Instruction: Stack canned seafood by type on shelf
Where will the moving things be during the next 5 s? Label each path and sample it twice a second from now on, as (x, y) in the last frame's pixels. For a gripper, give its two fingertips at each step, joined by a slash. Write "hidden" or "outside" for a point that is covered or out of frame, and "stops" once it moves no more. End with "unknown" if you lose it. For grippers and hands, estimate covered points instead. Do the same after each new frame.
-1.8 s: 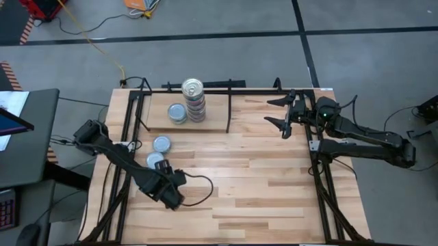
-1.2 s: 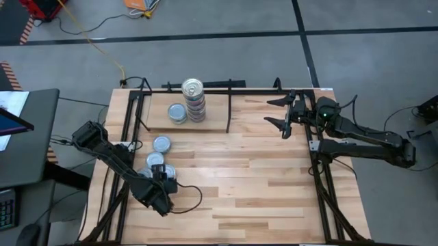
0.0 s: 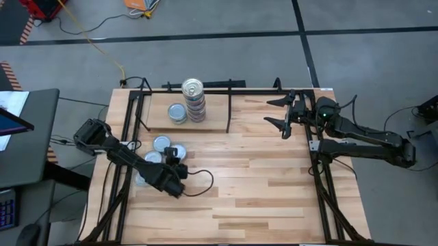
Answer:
short silver seafood can: (177, 152) (178, 149) (182, 153) (188, 159) (192, 163) (193, 164) hidden hidden hidden hidden (178, 143)
robot's left gripper: (180, 159)/(180, 163) (176, 155)/(176, 158) (180, 157)/(180, 158) (182, 167)/(182, 167) (194, 176)/(194, 177) (206, 177)/(207, 188) (203, 160)/(199, 174) (200, 159)/(193, 170) (193, 156)/(185, 165) (184, 157)/(181, 161) (173, 142)/(173, 147)
robot's right gripper: (264, 117)/(267, 102) (264, 117)/(267, 102) (264, 117)/(267, 102) (263, 117)/(266, 102) (259, 117)/(261, 103) (254, 120)/(256, 105) (254, 118)/(256, 104) (260, 118)/(262, 105) (258, 119)/(260, 106) (255, 120)/(257, 107) (254, 123)/(256, 109)

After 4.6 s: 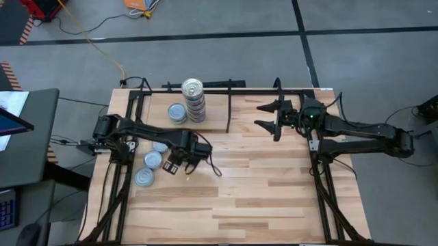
short silver seafood can: hidden (178, 143) (175, 133) (171, 116) (171, 108) (174, 108) stops
robot's left gripper: (179, 153)/(176, 158) (172, 141)/(172, 146) (171, 132)/(171, 137) (166, 110)/(167, 114) (167, 108)/(169, 110) (171, 111)/(173, 112) (170, 112)/(173, 112) (171, 110)/(175, 112) (168, 108)/(173, 112) (160, 81)/(166, 89) (151, 101)/(155, 112)

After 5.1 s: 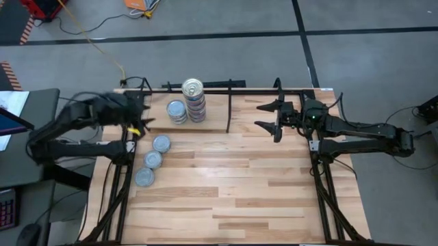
short silver seafood can: (153, 160) hidden hidden hidden (176, 160) (193, 172) stops
robot's left gripper: (152, 109)/(156, 118) (158, 132)/(160, 142) (153, 156)/(154, 165) (152, 153)/(152, 161) (175, 156)/(174, 163) (201, 158)/(202, 167) (200, 162)/(202, 172) (201, 164)/(201, 174) (194, 157)/(196, 166) (191, 155)/(192, 164) (190, 155)/(192, 164)
robot's right gripper: (254, 121)/(256, 107) (254, 125)/(255, 112) (253, 133)/(254, 119) (254, 135)/(254, 120) (254, 135)/(254, 120) (254, 139)/(253, 125) (238, 171)/(237, 156) (213, 184)/(214, 168) (201, 178)/(202, 164) (200, 175)/(201, 161) (201, 174)/(202, 160)

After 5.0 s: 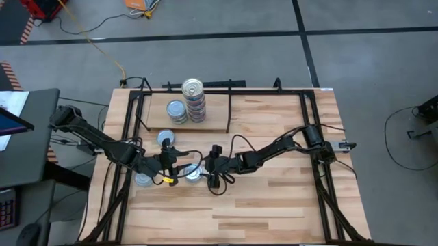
short silver seafood can: (193, 173) (196, 181) (196, 182) (197, 180) (198, 179) (200, 171) (205, 168) (213, 171) (214, 168) stops
robot's left gripper: (190, 155)/(192, 164) (190, 159)/(191, 168) (190, 162)/(191, 171) (190, 157)/(192, 165) (190, 158)/(192, 167) (190, 161)/(192, 169) (190, 160)/(192, 169) (190, 161)/(192, 169) (192, 165)/(193, 173) (203, 161)/(205, 170) (203, 159)/(205, 167)
robot's right gripper: (201, 174)/(202, 160) (208, 169)/(211, 155) (210, 182)/(210, 167) (202, 185)/(203, 171) (207, 178)/(208, 165) (211, 169)/(214, 157) (213, 170)/(215, 157) (218, 172)/(221, 160) (221, 175)/(225, 163) (220, 174)/(223, 161) (225, 170)/(227, 157)

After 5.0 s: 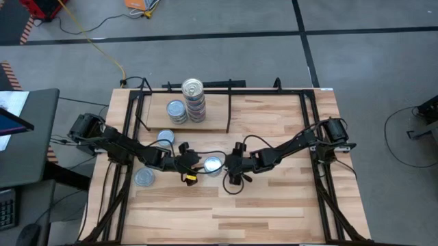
short silver seafood can: (213, 166) (212, 166) (211, 165) (209, 163) (210, 161) (222, 165) (220, 163) (220, 163) (219, 164) (220, 166) (224, 159)
robot's left gripper: (203, 159)/(205, 167) (201, 157)/(203, 165) (203, 161)/(203, 169) (205, 162)/(205, 170) (210, 162)/(210, 171) (209, 164)/(210, 172) (208, 167)/(209, 175) (208, 167)/(209, 175) (208, 167)/(209, 175) (208, 167)/(209, 175) (209, 171)/(209, 179)
robot's right gripper: (225, 170)/(227, 157) (222, 170)/(225, 158) (220, 170)/(222, 158) (212, 169)/(213, 156) (208, 167)/(209, 154) (225, 168)/(227, 155) (228, 164)/(233, 153) (226, 162)/(231, 153) (227, 159)/(231, 153) (228, 158)/(229, 157) (231, 157)/(232, 156)

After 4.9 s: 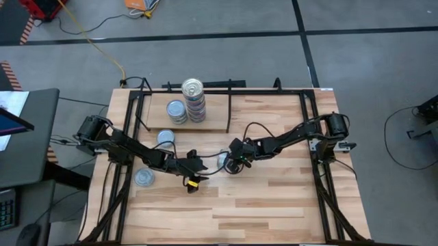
short silver seafood can: (224, 160) (224, 158) (222, 159) (221, 161) (220, 162) (220, 161) (193, 142) (175, 126) (174, 113) (177, 107) (177, 106)
robot's left gripper: (209, 171)/(209, 179) (208, 171)/(209, 179) (215, 158)/(219, 168) (216, 155)/(223, 165) (218, 156)/(226, 165) (218, 159)/(220, 164) (189, 147)/(191, 152) (169, 123)/(173, 127) (172, 115)/(174, 118) (174, 107)/(177, 109) (174, 106)/(177, 107)
robot's right gripper: (231, 157)/(232, 156) (239, 157)/(240, 155) (237, 160)/(239, 148) (234, 158)/(237, 145) (231, 162)/(234, 149) (233, 163)/(236, 150) (236, 165)/(238, 151) (231, 165)/(231, 151) (238, 146)/(236, 131) (248, 136)/(247, 121) (247, 129)/(246, 114)

